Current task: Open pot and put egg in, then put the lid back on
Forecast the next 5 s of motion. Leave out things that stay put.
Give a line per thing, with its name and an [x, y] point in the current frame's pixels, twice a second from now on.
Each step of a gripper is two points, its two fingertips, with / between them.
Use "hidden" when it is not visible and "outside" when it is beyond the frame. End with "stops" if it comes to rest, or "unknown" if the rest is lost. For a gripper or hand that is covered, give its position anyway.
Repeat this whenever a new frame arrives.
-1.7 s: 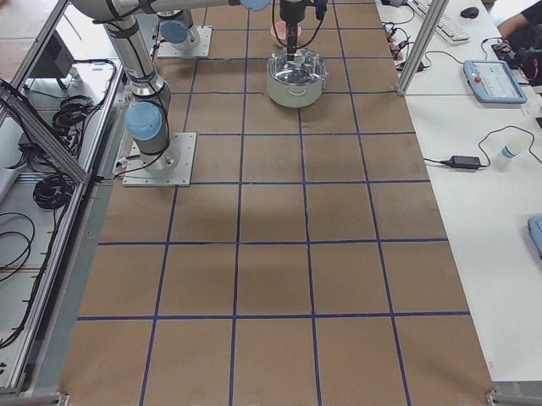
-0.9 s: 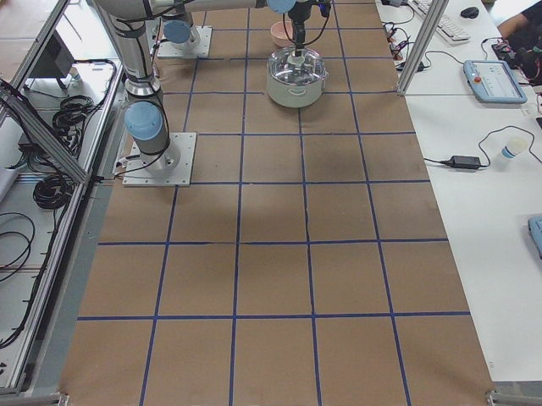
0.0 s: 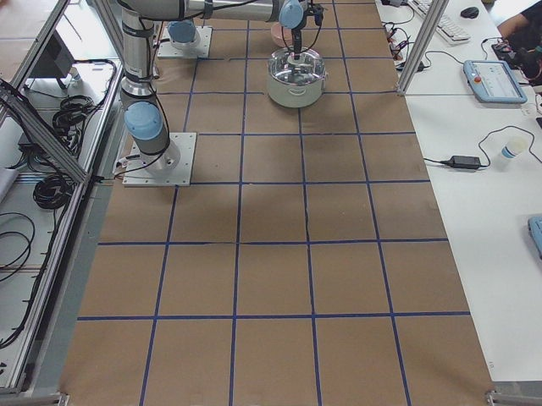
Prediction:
glass pot lid: [296, 65] [296, 65] [296, 65] [296, 65] [296, 65] [294, 61] [290, 54] [289, 62] [288, 67] stops
robot's left gripper: [284, 11]/[280, 21] [287, 20]/[281, 29] [288, 23]/[282, 32] [288, 26]/[282, 35] [288, 27]/[282, 36] [288, 29]/[283, 38] [288, 29]/[284, 38] [289, 30]/[285, 39] stops

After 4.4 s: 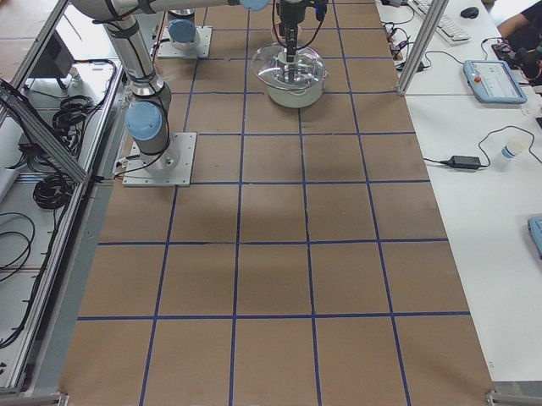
robot's left gripper: [288, 33]/[285, 42] [290, 33]/[286, 43] [290, 34]/[287, 43] [289, 37]/[287, 43] [289, 38]/[287, 43] [290, 36]/[288, 42] [291, 33]/[290, 38] [293, 24]/[292, 29] [299, 24]/[299, 29] [299, 37]/[299, 42] [298, 49]/[299, 55]

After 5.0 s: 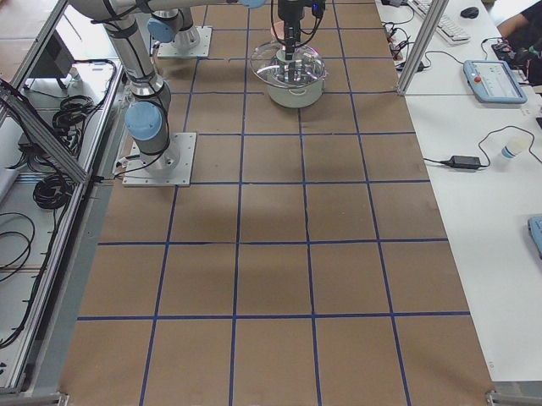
glass pot lid: [287, 65] [288, 65] [289, 65] [292, 65] [297, 66] [302, 66] [306, 63] [306, 62] [303, 62] [300, 63] [298, 63]
robot's left gripper: [298, 49]/[299, 55] [299, 55]/[300, 61] [297, 57]/[298, 64] [299, 52]/[300, 60] [301, 42]/[303, 51] [293, 17]/[295, 27] outside outside stops
robot's right gripper: [289, 50]/[290, 59] [289, 50]/[290, 59] [289, 51]/[290, 60] [289, 53]/[290, 62] [301, 54]/[303, 62] [304, 52]/[306, 60] [309, 51]/[311, 59] [306, 49]/[307, 56] [301, 50]/[302, 57] stops

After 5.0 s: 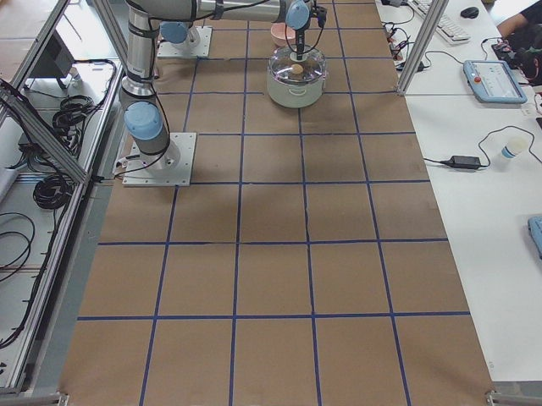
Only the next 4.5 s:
robot's right gripper: [299, 53]/[300, 60] [296, 54]/[297, 61] [296, 55]/[296, 62] [297, 55]/[297, 62] [298, 56]/[299, 63] [299, 56]/[300, 63] [298, 59]/[299, 67] [301, 46]/[302, 60] [287, 34]/[287, 50] [284, 43]/[283, 60]

